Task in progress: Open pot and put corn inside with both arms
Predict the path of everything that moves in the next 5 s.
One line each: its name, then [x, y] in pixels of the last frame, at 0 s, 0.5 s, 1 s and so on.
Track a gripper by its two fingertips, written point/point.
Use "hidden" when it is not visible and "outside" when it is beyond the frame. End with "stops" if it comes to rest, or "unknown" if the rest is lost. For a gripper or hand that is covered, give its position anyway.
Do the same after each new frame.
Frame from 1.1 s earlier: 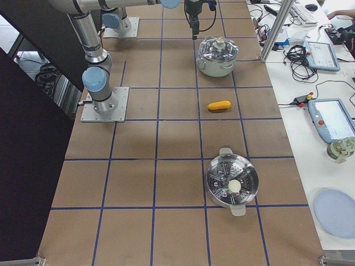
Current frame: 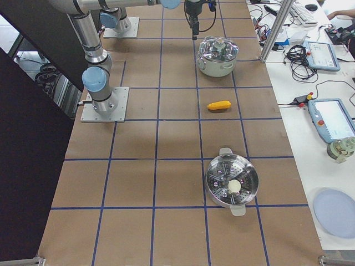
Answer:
yellow corn cob: [219, 105] [219, 105] [219, 105] [219, 105] [219, 101] [220, 97] [219, 77] [218, 57] [218, 48] [218, 53] [217, 56]
glass pot lid: [219, 48] [219, 48] [219, 48] [219, 48] [219, 48] [219, 48] [215, 40] [211, 31] [209, 27] stops
left gripper: [195, 39]/[194, 35] [204, 62]/[204, 57] [214, 84]/[213, 79] [224, 107]/[223, 101] [224, 105]/[223, 99] [224, 101]/[222, 95] [222, 81]/[222, 75] [221, 60]/[221, 54] [221, 51]/[220, 45] [220, 56]/[220, 50] [222, 51]/[221, 45]
right gripper: outside outside outside [225, 43]/[220, 37] [224, 43]/[220, 38] [222, 43]/[220, 39] [218, 35]/[216, 32] [213, 27]/[211, 24] [210, 23]/[209, 19] stops

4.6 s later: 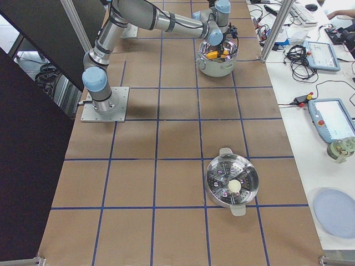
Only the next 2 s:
left gripper: [220, 57]/[220, 52] [223, 49]/[222, 43] [211, 46]/[210, 40] [197, 43]/[197, 38] [187, 42]/[188, 37]

